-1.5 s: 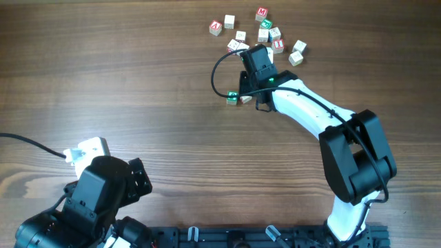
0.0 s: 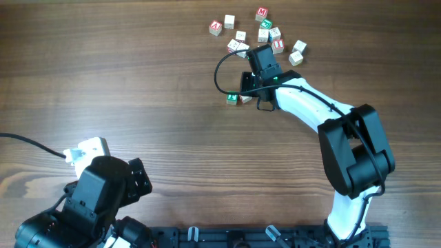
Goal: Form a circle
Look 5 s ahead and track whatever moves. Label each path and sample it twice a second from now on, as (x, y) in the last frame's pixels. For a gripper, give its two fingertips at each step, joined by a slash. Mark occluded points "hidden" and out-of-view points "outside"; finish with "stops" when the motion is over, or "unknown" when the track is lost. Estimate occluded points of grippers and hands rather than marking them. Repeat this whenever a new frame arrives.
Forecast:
right gripper: (249, 89)/(255, 89) (248, 89)/(255, 89) (248, 89)/(254, 89) (248, 89)/(254, 89) (248, 88)/(254, 88) (248, 89)/(255, 89) (249, 89)/(255, 89) (249, 89)/(255, 89) (252, 80)/(260, 81) (262, 50)/(278, 51) (267, 42)/(286, 43)

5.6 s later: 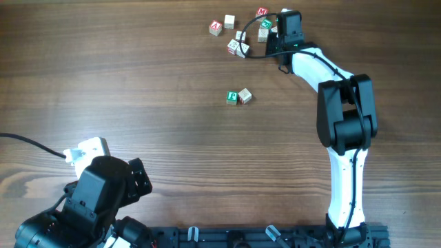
red letter I block: hidden hidden (273, 94) (247, 121) hidden hidden (248, 124) hidden hidden hidden hidden
right gripper: (271, 47)/(289, 48) (278, 53)/(290, 53) (267, 92)/(280, 92) (240, 121)/(253, 119) (240, 115)/(252, 114) (241, 120)/(253, 117) (242, 125)/(254, 121) (245, 130)/(256, 125) (246, 130)/(257, 125) (244, 125)/(256, 120) (241, 118)/(252, 115)

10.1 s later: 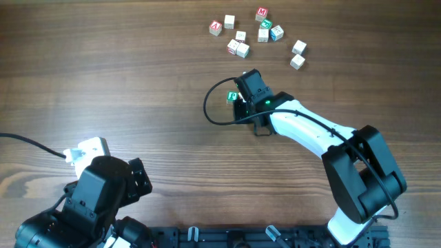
right gripper: (237, 110)/(250, 109) (241, 113)/(255, 113) (248, 116)/(258, 119) (246, 115)/(252, 118) (243, 113)/(248, 116) (243, 113)/(247, 116) (243, 114)/(248, 116) (243, 114)/(248, 117) (244, 110)/(249, 113) (246, 103)/(250, 105) (243, 100)/(248, 101)

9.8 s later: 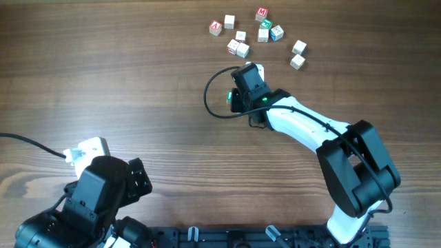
right gripper: (240, 103)/(245, 103) (240, 102)/(245, 102) (240, 101)/(245, 101) (237, 97)/(241, 98) (233, 94)/(238, 95) (233, 95)/(238, 96) (233, 97)/(238, 98) (233, 98)/(238, 98) (233, 98)/(238, 99) (232, 97)/(237, 98) (230, 90)/(235, 91)

